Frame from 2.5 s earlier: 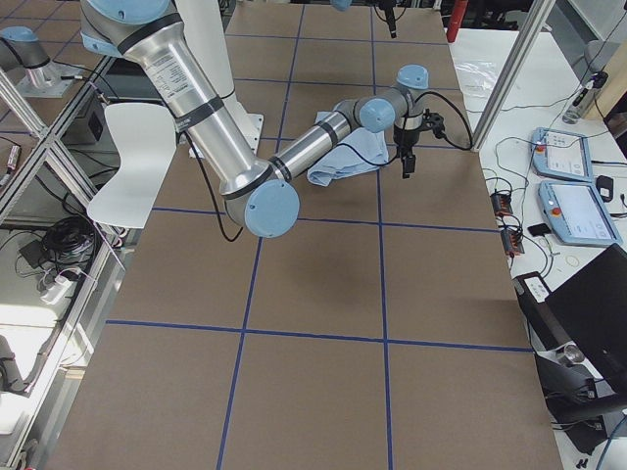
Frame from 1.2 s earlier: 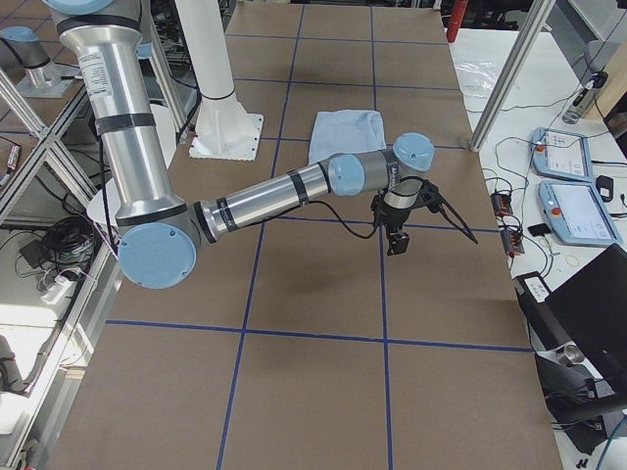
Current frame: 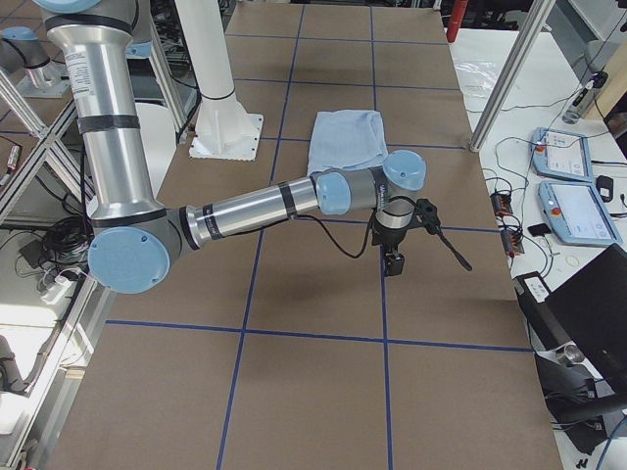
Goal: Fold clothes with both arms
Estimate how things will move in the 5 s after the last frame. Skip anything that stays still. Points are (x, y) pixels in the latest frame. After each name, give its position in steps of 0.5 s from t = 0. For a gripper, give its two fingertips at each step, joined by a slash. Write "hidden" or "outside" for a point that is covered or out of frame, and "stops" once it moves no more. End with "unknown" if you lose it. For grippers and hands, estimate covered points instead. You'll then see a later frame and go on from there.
robot's right gripper: (376, 246)/(387, 274) (374, 240)/(380, 271) (370, 242)/(373, 274) (365, 244)/(367, 275) (362, 245)/(363, 276) (354, 259)/(353, 292) (347, 275)/(346, 309) (347, 277)/(345, 311) (346, 278)/(344, 312) (340, 285)/(338, 319) (340, 287)/(337, 321)

